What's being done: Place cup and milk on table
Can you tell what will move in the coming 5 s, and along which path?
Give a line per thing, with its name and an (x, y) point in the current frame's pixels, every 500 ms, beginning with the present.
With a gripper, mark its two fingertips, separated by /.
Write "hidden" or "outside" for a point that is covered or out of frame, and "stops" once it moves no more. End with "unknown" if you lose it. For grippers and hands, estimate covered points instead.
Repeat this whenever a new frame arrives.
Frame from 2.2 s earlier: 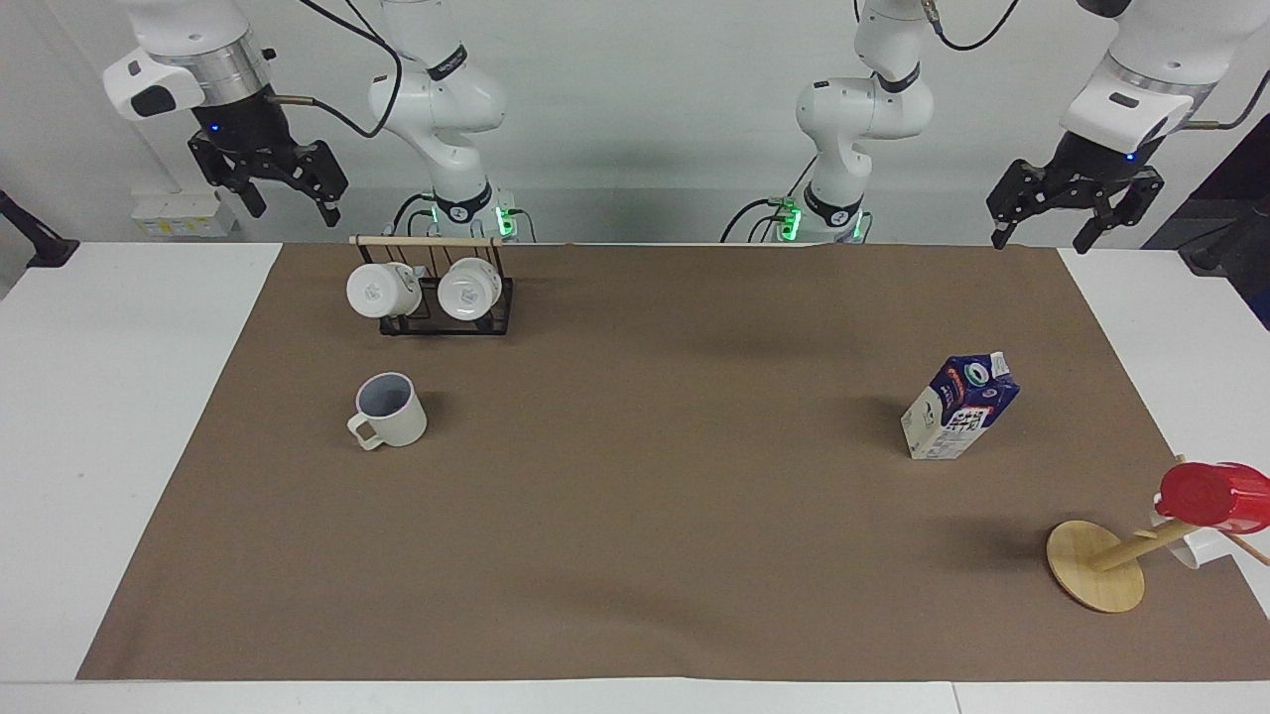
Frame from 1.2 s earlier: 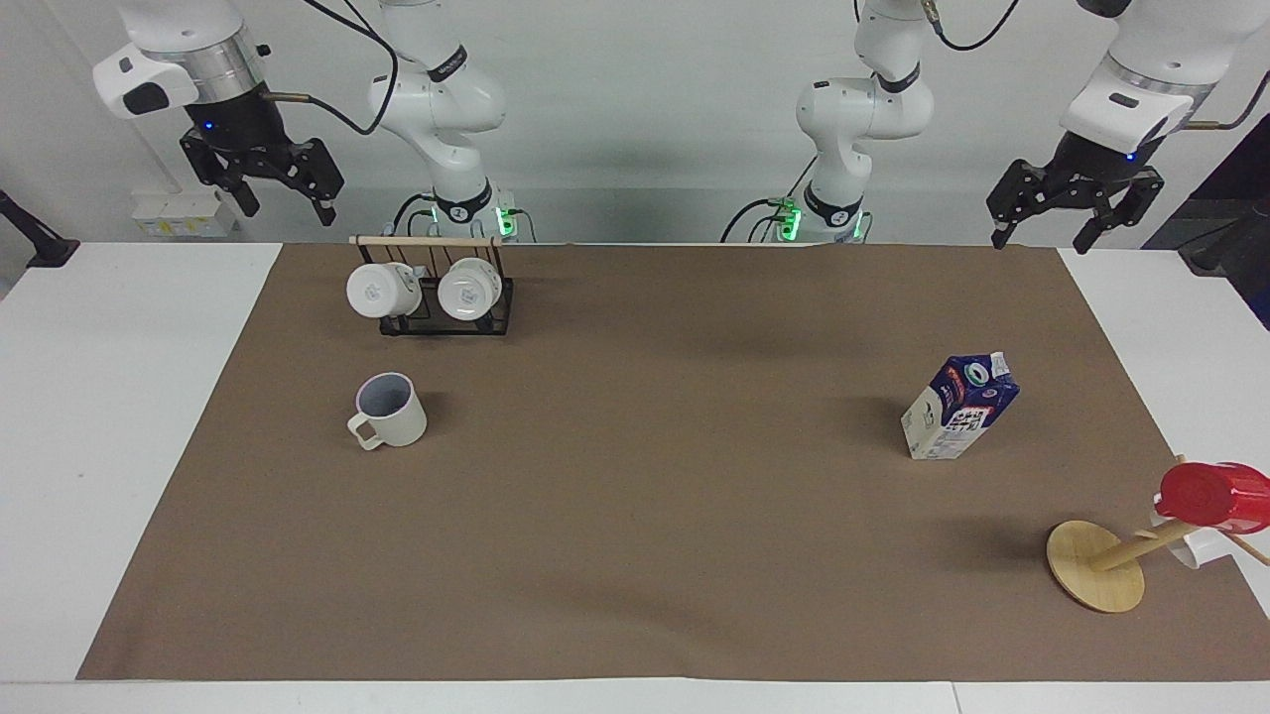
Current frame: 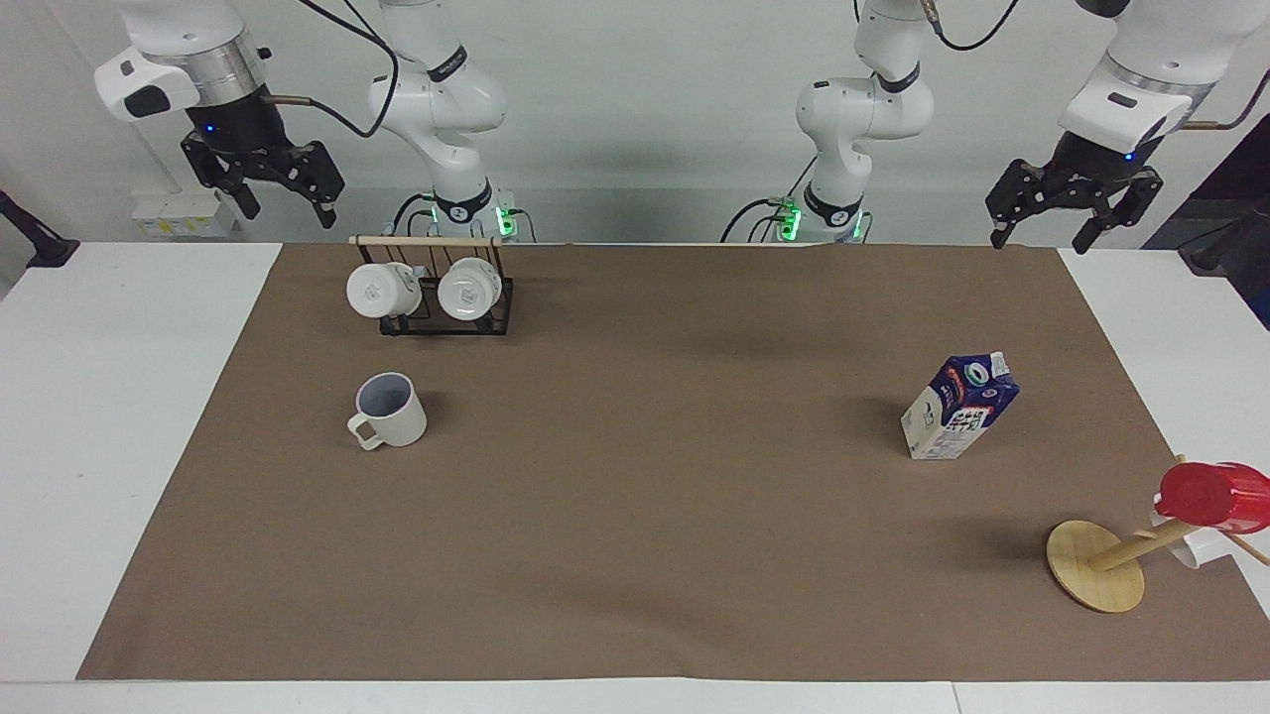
white mug: (389, 409) (389, 409) (389, 409) (389, 409) (389, 409) (389, 409) (389, 410) (388, 411) (422, 400) (466, 387) (547, 393)
robot's right gripper: (255, 214)/(327, 222) (262, 228)/(332, 236) (297, 292)/(364, 299) (364, 373)/(425, 377) (384, 393)/(440, 397) (386, 403)/(441, 406) (400, 408)/(430, 409) (413, 412)/(415, 412) (439, 391)/(442, 392) (531, 382)/(534, 382) (594, 393)/(597, 393)

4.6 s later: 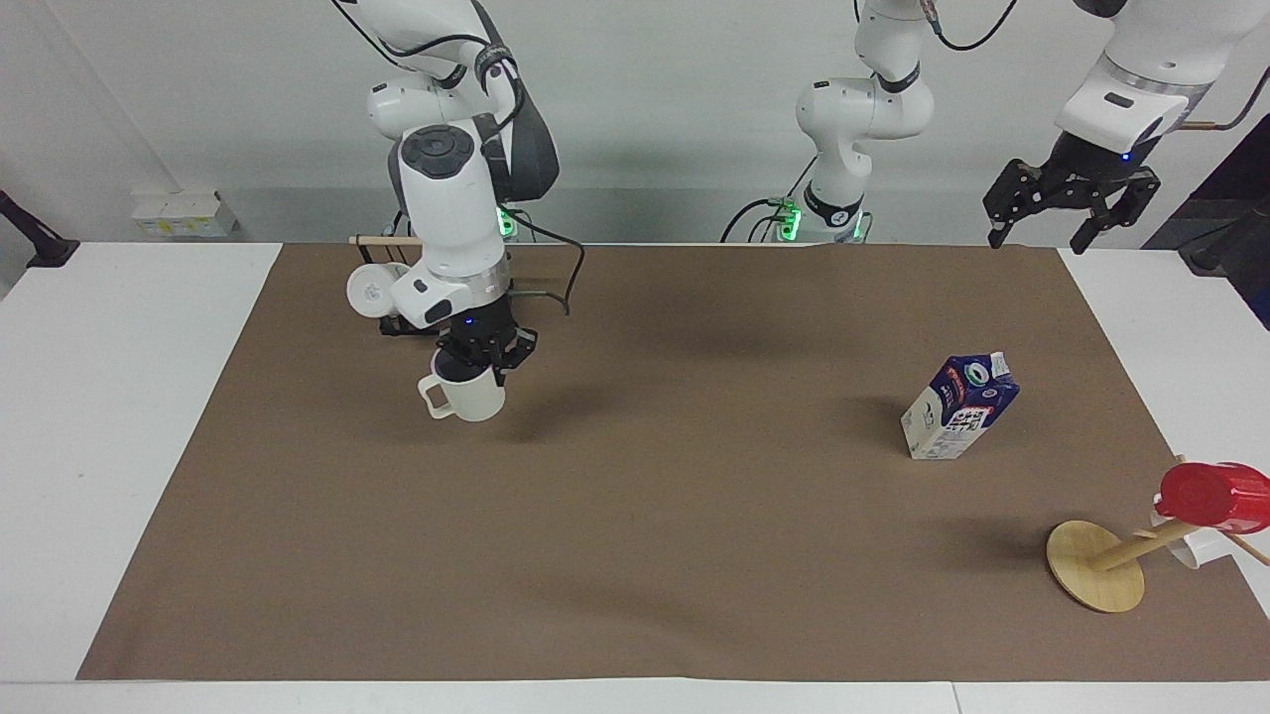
white mug: (466, 387) (569, 395) (612, 406) stops
robot's left gripper: (999, 244)/(1076, 248) (998, 243)/(1074, 248) (996, 243)/(1073, 248) (995, 243)/(1072, 248) (995, 243)/(1072, 248) (998, 245)/(1075, 249) (998, 302)/(1071, 306) (996, 354)/(1064, 357) (981, 373)/(1046, 375) (950, 386)/(1012, 388) (963, 392)/(992, 393)
robot's right gripper: (552, 385)/(555, 385) (609, 394)/(612, 394) (639, 406)/(642, 406) (644, 407)/(646, 406) (640, 406)/(643, 406) (637, 405)/(645, 405) (605, 399)/(658, 398) (520, 349)/(582, 355) (409, 320)/(473, 327) (325, 277)/(392, 286) (281, 231)/(351, 241)

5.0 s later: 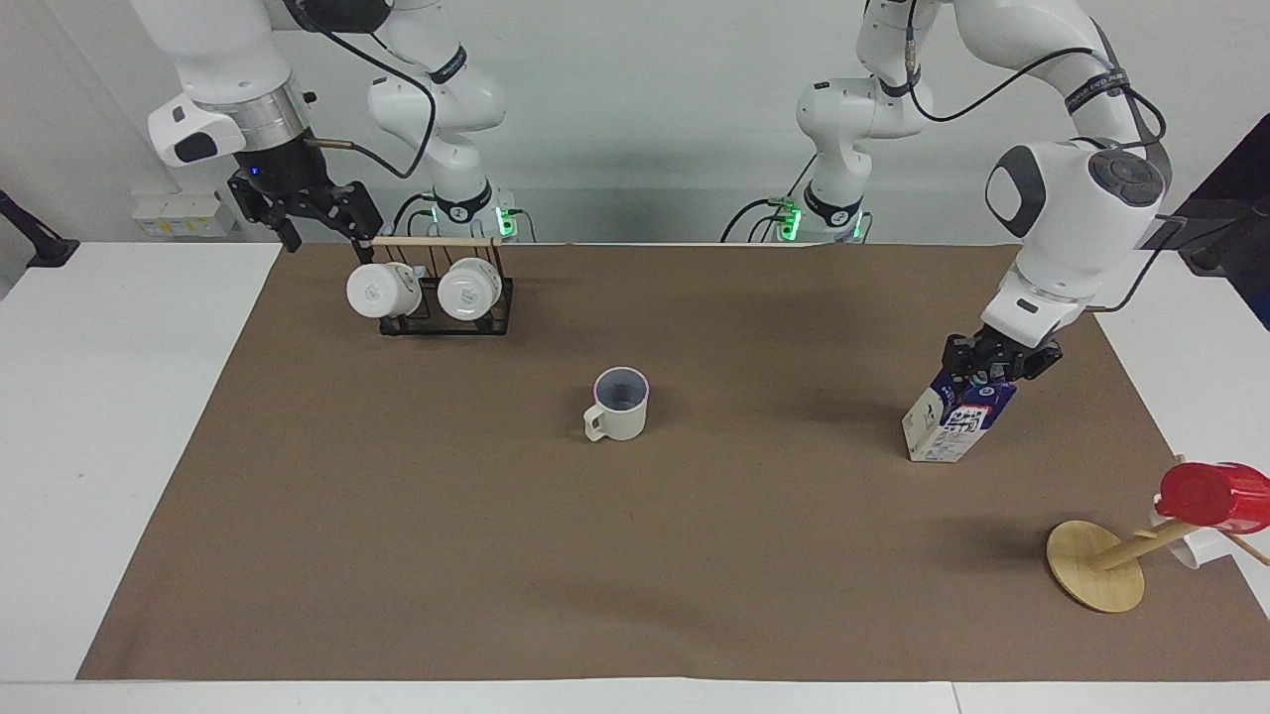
blue and white milk carton: (956, 409) (854, 405) (742, 379) (705, 394) (700, 392) (696, 391) (700, 393) stops
robot's left gripper: (962, 392)/(991, 393) (848, 380)/(877, 380) (741, 350)/(768, 349) (699, 371)/(726, 369) (698, 367)/(725, 365) (689, 371)/(715, 369) (674, 369)/(729, 366) (677, 368)/(737, 364) (771, 330)/(836, 327) (895, 289)/(967, 292) (977, 257)/(1053, 261)

